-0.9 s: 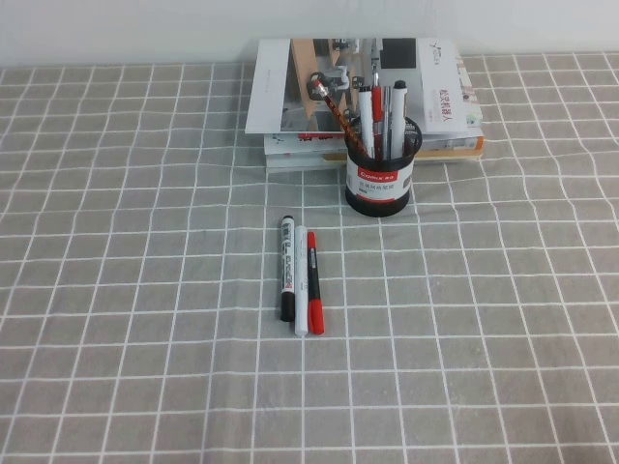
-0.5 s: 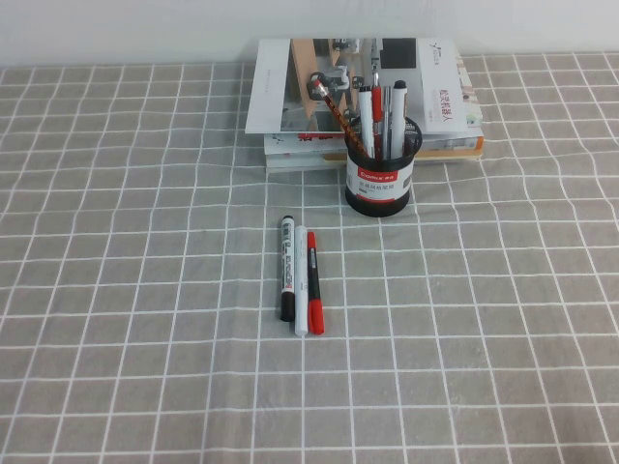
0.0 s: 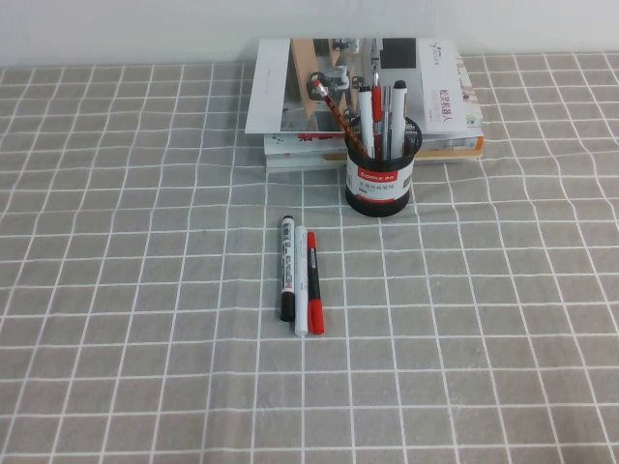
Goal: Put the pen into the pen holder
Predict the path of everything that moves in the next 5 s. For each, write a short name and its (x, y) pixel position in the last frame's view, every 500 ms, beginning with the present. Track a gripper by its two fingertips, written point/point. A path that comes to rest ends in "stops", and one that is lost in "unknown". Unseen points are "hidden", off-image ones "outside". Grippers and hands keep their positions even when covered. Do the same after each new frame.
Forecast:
red and black pen: (314, 282) (314, 282) (314, 282) (314, 282) (314, 282) (314, 282) (314, 282) (314, 282) (314, 282) (324, 281) (343, 247)
robot's right gripper: outside outside outside outside (587, 308)/(587, 308) (449, 278)/(449, 278) (360, 273)/(361, 272) (303, 274)/(330, 265) (306, 275)/(328, 268) (312, 281)/(333, 274) (344, 283)/(349, 281)

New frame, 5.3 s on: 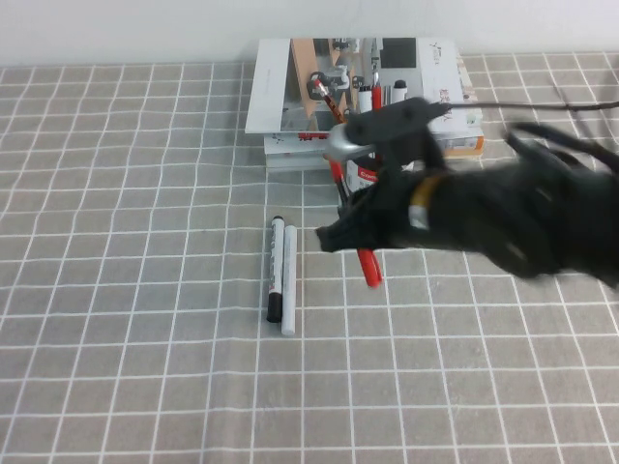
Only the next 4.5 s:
red and black pen: (354, 223) (374, 62) (378, 78) (373, 126) (368, 152) stops
robot's right gripper: (348, 215)/(353, 213) (371, 68)/(376, 66) (367, 84)/(372, 82) (372, 98)/(395, 90) (474, 107)/(474, 107) outside outside outside outside outside

